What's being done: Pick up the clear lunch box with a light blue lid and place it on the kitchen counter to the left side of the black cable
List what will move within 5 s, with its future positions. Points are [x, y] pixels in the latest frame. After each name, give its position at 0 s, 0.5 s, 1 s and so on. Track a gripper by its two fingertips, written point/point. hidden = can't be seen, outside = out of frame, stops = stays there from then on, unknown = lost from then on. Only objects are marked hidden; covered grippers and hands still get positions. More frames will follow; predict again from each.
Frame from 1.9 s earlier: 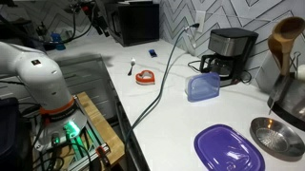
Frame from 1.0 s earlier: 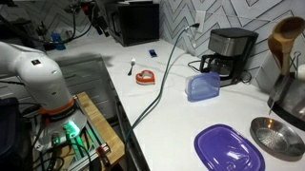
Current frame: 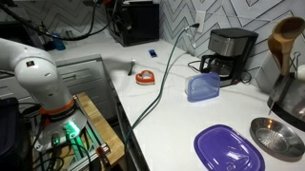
gripper: [130, 34]/[121, 32] [156, 44]/[145, 40] [171, 64]/[159, 57] [172, 65]/[160, 57] [174, 65]/[161, 57] [184, 71]/[170, 64] [192, 79]/[177, 69] [198, 86]/[184, 75] [199, 87]/[188, 77] [197, 86]/[189, 77] [195, 86]/[187, 77]

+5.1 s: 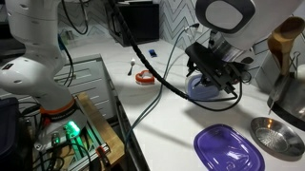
clear lunch box with light blue lid: [203, 87] [203, 87] [208, 85] [216, 91] [223, 91] [213, 84] [201, 75] [191, 72] [182, 71] [178, 61] [174, 48]
gripper: [195, 86]/[187, 77] [196, 85]/[190, 78] [196, 83]/[192, 78] [197, 82]/[196, 80] [200, 82]/[199, 81] [200, 77]/[198, 76] [179, 73]/[177, 72] [164, 69]/[163, 69] [161, 70]/[159, 70] [161, 70]/[160, 70] [159, 51]/[157, 51]

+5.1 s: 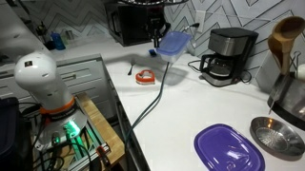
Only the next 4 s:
clear lunch box with light blue lid: [173, 47] [165, 44] [157, 41] [150, 39] [153, 46] [156, 52] [159, 58] stops
gripper: [158, 48]/[156, 48] [145, 37]/[143, 37] [140, 38]/[139, 39] [141, 38]/[139, 39] [143, 43]/[142, 43] [149, 50]/[148, 50] [150, 55]/[149, 55] [152, 52]/[145, 53] [148, 35]/[133, 35]

